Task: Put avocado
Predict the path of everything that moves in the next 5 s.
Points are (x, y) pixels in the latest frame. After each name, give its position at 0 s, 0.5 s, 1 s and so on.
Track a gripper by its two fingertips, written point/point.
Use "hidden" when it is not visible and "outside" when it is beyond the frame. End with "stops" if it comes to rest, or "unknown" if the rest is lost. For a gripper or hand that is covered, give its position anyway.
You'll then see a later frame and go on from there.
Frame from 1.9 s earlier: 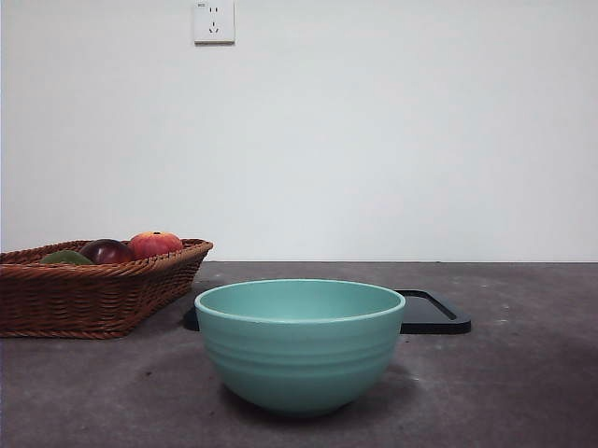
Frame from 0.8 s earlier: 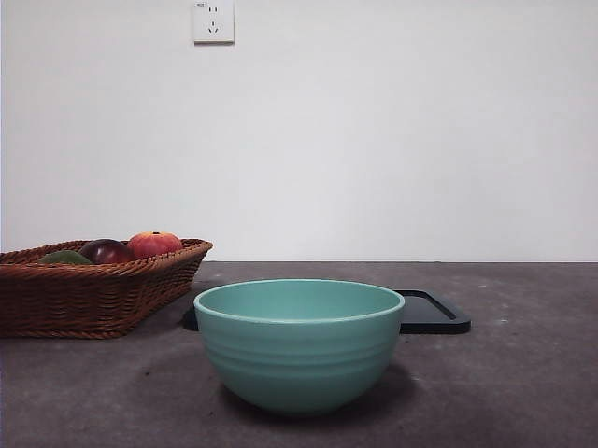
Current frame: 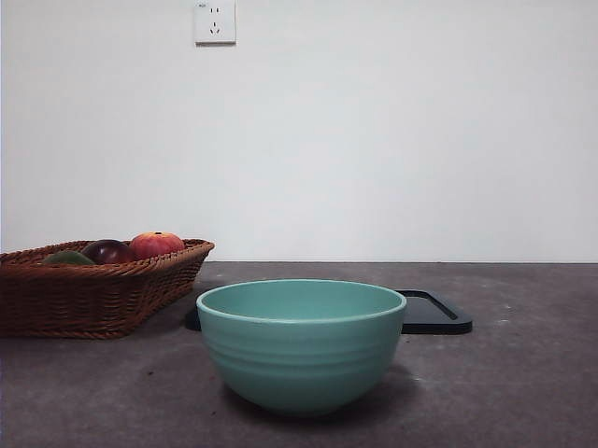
green avocado: (64, 277) (64, 277) (64, 277) (64, 277) (64, 277) (64, 277) (64, 277) (70, 254) (105, 150) (204, 118) (281, 222)
left gripper: outside outside outside (0, 126)/(41, 104) (1, 192)/(82, 173) (21, 262)/(122, 248) (32, 291)/(111, 282) (43, 275)/(108, 267) (87, 185)/(154, 168) (189, 164)/(263, 140) (257, 255)/(340, 248)

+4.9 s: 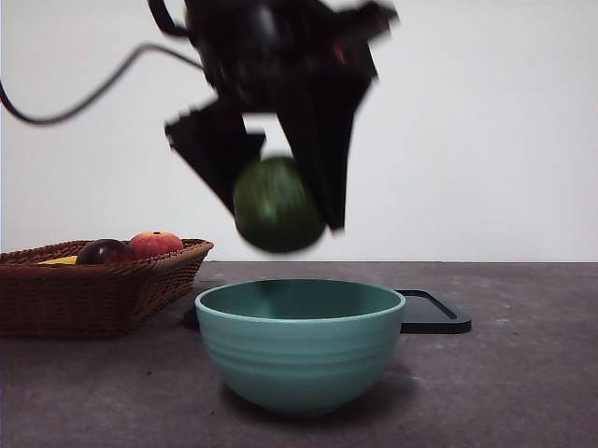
green avocado: (278, 204) (288, 266) (297, 320) (303, 335) (305, 336) (305, 336) (305, 336) (305, 336) (302, 335) (291, 314) (304, 288)
teal bowl: (300, 346) (300, 346) (300, 346) (298, 346) (298, 346) (298, 346) (298, 346) (298, 346) (298, 346) (299, 322) (308, 294)
left gripper: (256, 239)/(339, 231) (259, 297)/(341, 293) (261, 340)/(349, 338) (240, 255)/(351, 246) (175, 23)/(280, 0) outside outside outside outside outside outside
right gripper: outside outside outside outside outside outside (468, 39)/(549, 78) (348, 218)/(442, 241) (353, 336)/(439, 331) (358, 300)/(368, 298) (359, 280)/(366, 281)

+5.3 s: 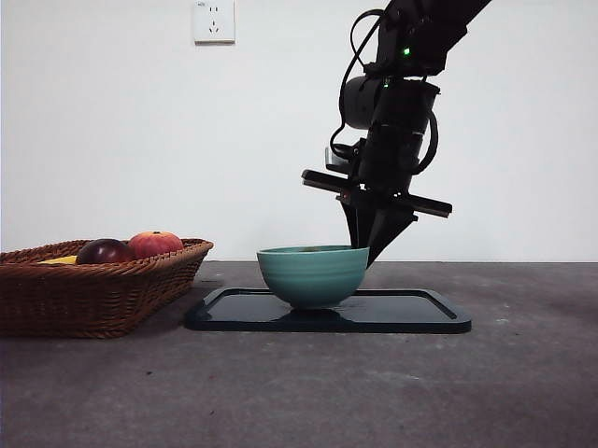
right gripper: (360, 268)/(365, 270) (372, 149)/(449, 154) outside outside outside outside outside outside outside outside outside

